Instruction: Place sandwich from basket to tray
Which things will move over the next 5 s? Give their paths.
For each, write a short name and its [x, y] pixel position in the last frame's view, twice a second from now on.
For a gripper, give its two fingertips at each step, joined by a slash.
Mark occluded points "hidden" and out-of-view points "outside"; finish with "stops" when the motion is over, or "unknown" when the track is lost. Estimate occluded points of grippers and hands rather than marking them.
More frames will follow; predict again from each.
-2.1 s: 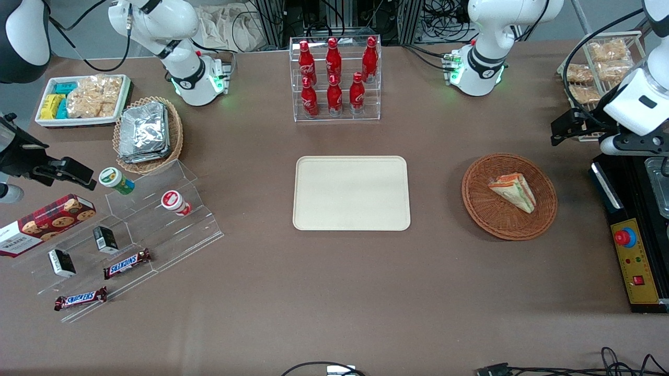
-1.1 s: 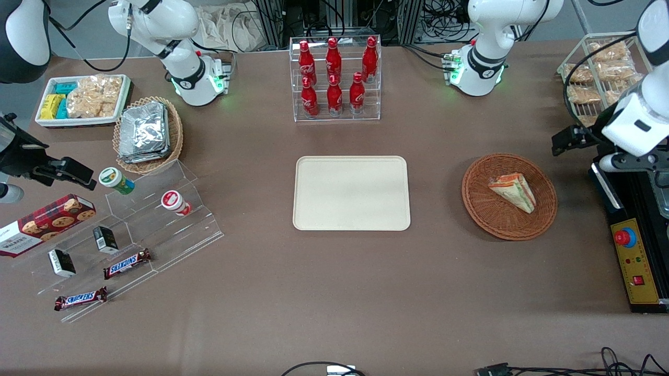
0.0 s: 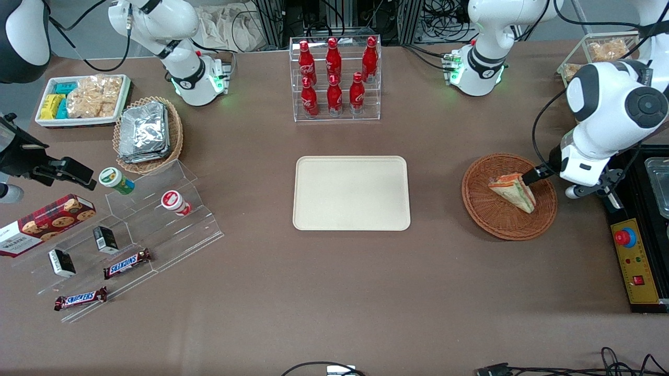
wrapped triangular sandwich: [514, 191] [514, 191] [514, 191] [514, 191] [514, 191] [514, 191] [526, 191] [540, 190] [510, 192] [467, 193] [431, 194]
gripper: [526, 182]/[554, 170] [519, 187]/[542, 172] [512, 191]/[533, 174] [507, 194]/[526, 178] [504, 196]/[522, 180] [507, 193]/[514, 186] [517, 189]/[522, 186] [541, 180]/[548, 178] [510, 181]/[518, 180] [456, 171]/[468, 173] [407, 171]/[419, 174]

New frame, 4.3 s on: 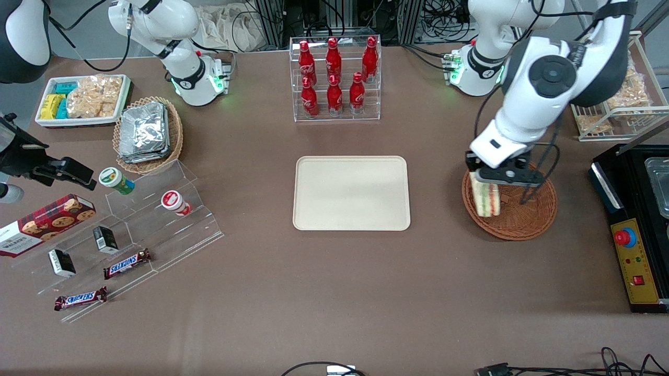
wrapped triangular sandwich: [485, 193] [449, 194] [412, 194] [384, 193] [384, 185] stops
gripper: [480, 177]/[490, 177] [433, 167]/[445, 169] [387, 176]/[398, 178] [376, 180]/[385, 182] [378, 174]/[386, 176] [377, 173]/[390, 176] [372, 172]/[399, 178] [397, 188]/[428, 189] [452, 212]/[486, 206] [479, 219]/[513, 209] [521, 203]/[558, 195]

